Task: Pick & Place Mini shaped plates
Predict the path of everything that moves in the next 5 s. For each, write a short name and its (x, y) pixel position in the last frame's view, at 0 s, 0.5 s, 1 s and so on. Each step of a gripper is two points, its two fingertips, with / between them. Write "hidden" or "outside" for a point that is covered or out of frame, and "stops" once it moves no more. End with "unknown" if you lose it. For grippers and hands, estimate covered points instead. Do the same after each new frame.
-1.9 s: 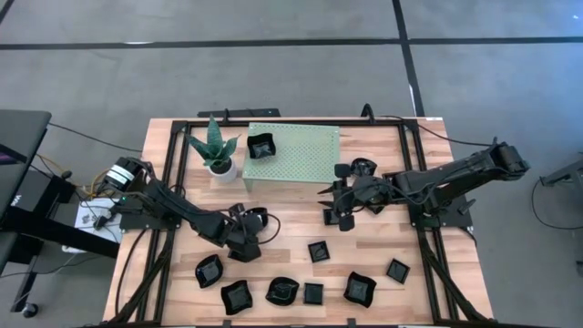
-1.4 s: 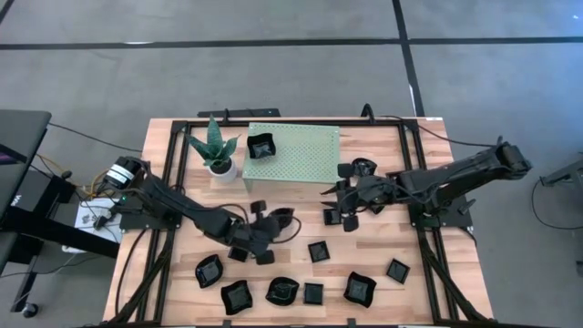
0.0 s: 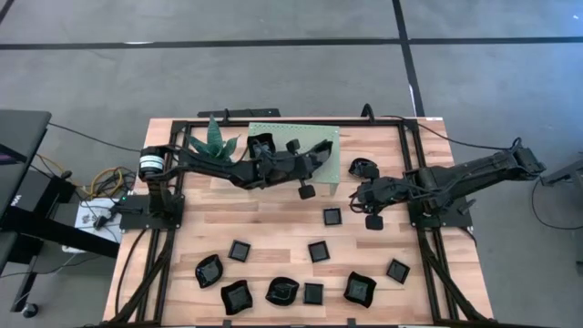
robot's left gripper: (322, 164)/(322, 165) (321, 163)/(323, 167) (320, 191)/(320, 197) (288, 233)/(288, 240) (259, 249)/(259, 255) (241, 279)/(241, 284) (235, 284)/(236, 288) (239, 285)/(239, 287) (239, 279)/(240, 283) (234, 273)/(235, 277) (231, 278)/(232, 282)
robot's right gripper: (349, 205)/(349, 198) (349, 205)/(349, 198) (348, 205)/(348, 198) (343, 203)/(343, 196) (339, 203)/(339, 196) (330, 207)/(329, 200) stops

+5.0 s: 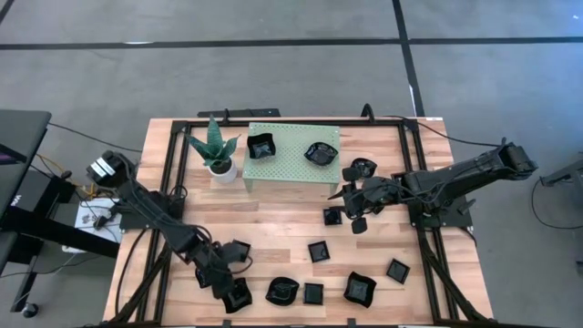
black wavy square dish: (236, 295) (237, 295) (238, 293) (261, 268) (297, 206) (275, 141) (265, 143) (262, 145) stops
robot's left gripper: (231, 278)/(232, 282) (232, 278)/(233, 282) (234, 281)/(235, 282) (259, 268)/(259, 268) (299, 190)/(300, 190) (263, 130)/(263, 130) (255, 129)/(255, 129) (253, 129)/(253, 129) (257, 133)/(257, 134) (254, 129)/(256, 133) (256, 133)/(259, 137)
robot's right gripper: (329, 207)/(328, 200) (329, 207)/(328, 200) (329, 207)/(328, 200) (329, 207)/(328, 200) (329, 207)/(328, 200) (329, 207)/(328, 200) (329, 207)/(328, 200) (329, 207)/(328, 200) (329, 207)/(328, 200) (329, 207)/(328, 200) (320, 196)/(319, 189)

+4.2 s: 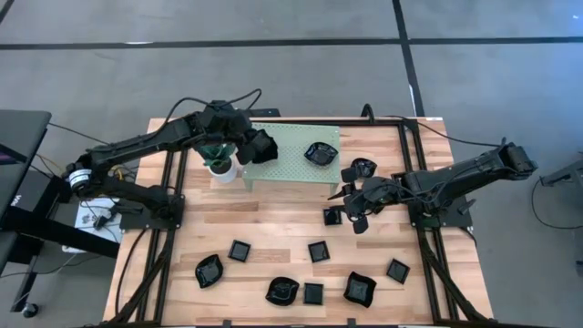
robot's left gripper: (256, 131)/(256, 133) (254, 129)/(256, 133) (258, 134)/(260, 138) (257, 132)/(257, 133) (260, 130)/(260, 130) (254, 135)/(255, 135) (260, 138)/(260, 138) (262, 127)/(264, 132) (279, 170)/(279, 176) (278, 212)/(277, 218) (280, 211)/(279, 217)
robot's right gripper: (329, 207)/(328, 200) (328, 206)/(326, 199) (320, 194)/(320, 186) (320, 193)/(320, 186) (321, 193)/(320, 186) (321, 193)/(320, 186) (321, 193)/(320, 186) (321, 193)/(320, 186) (320, 194)/(320, 187) (328, 223)/(327, 216) (338, 258)/(337, 251)

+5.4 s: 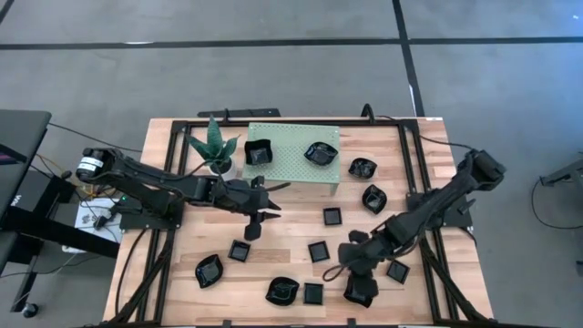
black wavy square dish: (360, 289) (360, 289) (360, 289) (360, 289) (360, 289) (359, 288) (359, 288) (352, 286) (338, 284) (326, 265) (315, 242)
robot's left gripper: (280, 210)/(280, 216) (281, 210)/(281, 216) (284, 204)/(284, 210) (284, 204)/(284, 210) (284, 205)/(284, 210) (284, 205)/(284, 210) (284, 205)/(284, 210) (284, 205)/(284, 210) (285, 212)/(285, 217) (278, 253)/(275, 259) (294, 242)/(293, 248)
robot's right gripper: (350, 279)/(349, 272) (351, 302)/(351, 296) (349, 312)/(350, 306) (353, 300)/(355, 293) (353, 301)/(354, 294) (351, 302)/(352, 295) (350, 301)/(351, 294) (351, 298)/(351, 294) (347, 294)/(347, 294) (338, 273)/(337, 273) (326, 243)/(326, 243)

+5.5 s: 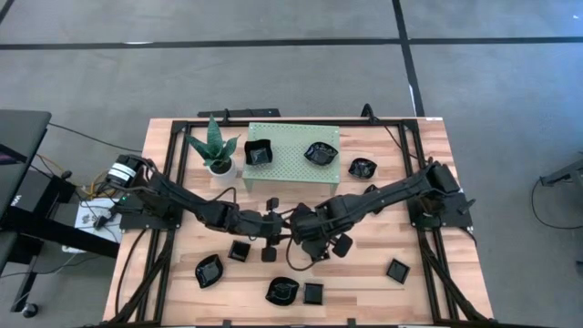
black wavy square dish: (303, 219) (301, 216) (296, 209) (282, 186) (268, 163) (257, 145) (258, 148) stops
robot's left gripper: (297, 229)/(296, 235) (296, 230)/(296, 233) (296, 232)/(296, 232) (296, 231)/(296, 231) (290, 209)/(290, 209) (254, 157)/(254, 158) (252, 161)/(253, 162) (252, 160)/(253, 163) (261, 168)/(262, 173) (273, 215)/(272, 220) (276, 216)/(275, 221)
robot's right gripper: (313, 236)/(313, 236) (312, 234)/(312, 234) (310, 235)/(306, 231) (328, 211)/(323, 203) (346, 215)/(344, 207) (345, 210)/(343, 202) (345, 210)/(343, 202) (345, 210)/(343, 202) (345, 210)/(343, 202) (339, 212)/(337, 204) (335, 229)/(333, 222)

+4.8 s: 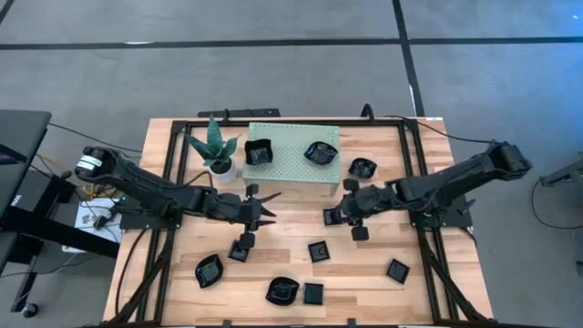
small black square plate: (332, 217) (332, 217) (332, 217) (329, 216) (328, 215) (328, 215) (325, 212) (302, 214) (299, 193) (296, 171) (293, 154)
robot's right gripper: (333, 221)/(332, 213) (336, 231)/(334, 223) (335, 225)/(335, 221) (329, 224)/(328, 223) (330, 228)/(329, 226) (330, 227)/(329, 220) (329, 221)/(329, 220) (305, 219)/(305, 218) (290, 190)/(290, 190) (296, 158)/(296, 158) (293, 166)/(293, 163)

